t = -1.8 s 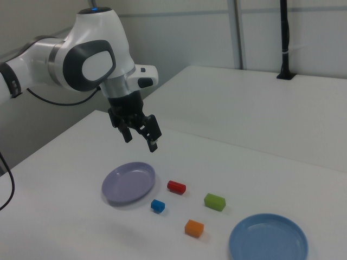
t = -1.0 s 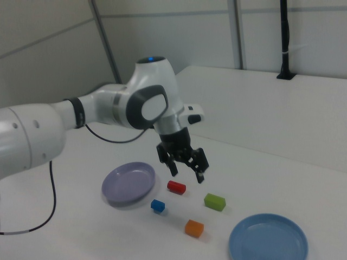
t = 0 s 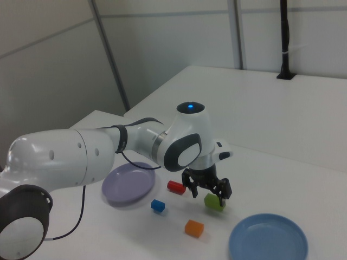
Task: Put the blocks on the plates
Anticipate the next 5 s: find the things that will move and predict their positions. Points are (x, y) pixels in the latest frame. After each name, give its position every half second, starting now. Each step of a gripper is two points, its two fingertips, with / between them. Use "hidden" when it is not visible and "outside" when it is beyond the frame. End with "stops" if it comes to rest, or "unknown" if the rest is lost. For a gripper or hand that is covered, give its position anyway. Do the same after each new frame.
green block: (215, 202) (229, 202) (242, 203) (252, 213) (259, 231) (262, 239) stops
gripper: (222, 205)/(197, 197) (221, 208)/(203, 202) (240, 204)/(222, 196) (266, 229)/(247, 217) (270, 248)/(250, 234) (247, 242)/(221, 223) (212, 233)/(187, 219) (207, 236)/(188, 226) (208, 233)/(184, 222) (206, 232)/(181, 220) (198, 231)/(181, 224)

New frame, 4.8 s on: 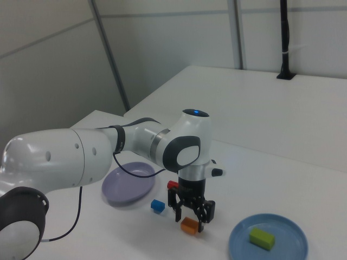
orange block: (190, 226) (212, 231) (235, 237) (253, 243) (257, 250) (259, 252) stops
gripper: (201, 231)/(179, 221) (197, 231)/(183, 224) (231, 225)/(215, 216) (263, 251)/(246, 240) (267, 247)/(240, 231) (217, 195)/(192, 185) (191, 176)/(168, 171) (191, 186)/(170, 180) (191, 189)/(171, 182) (187, 190)/(169, 185) (185, 189)/(171, 184)

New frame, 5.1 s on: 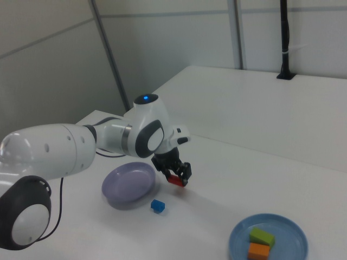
red cylinder block: (176, 181) (159, 180) (143, 180) (134, 180) (135, 181) stops
small blue block: (158, 206) (158, 206) (158, 206) (158, 206) (158, 206) (158, 206) (158, 206) (158, 203) (158, 199) (143, 194) (123, 189)
gripper: (185, 185)/(171, 180) (146, 163)/(133, 160) (143, 179)/(129, 177) (143, 181)/(128, 179) (151, 176)/(132, 174) (169, 191)/(146, 188) (168, 209)/(145, 205) (169, 211)/(150, 208) (165, 209)/(156, 208) (146, 183)/(136, 182) (124, 192)/(115, 192)

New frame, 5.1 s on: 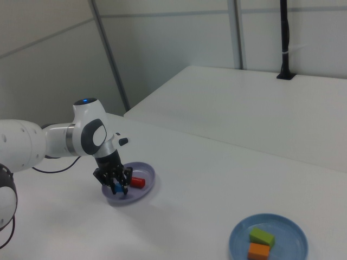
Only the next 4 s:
small blue block: (119, 187) (128, 191) stops
gripper: (126, 193)/(117, 193) (132, 183)/(113, 183) (140, 178)/(119, 176) (148, 162)/(129, 158) (156, 156)/(137, 149) (160, 158)/(139, 149) (155, 160)/(135, 151) stops

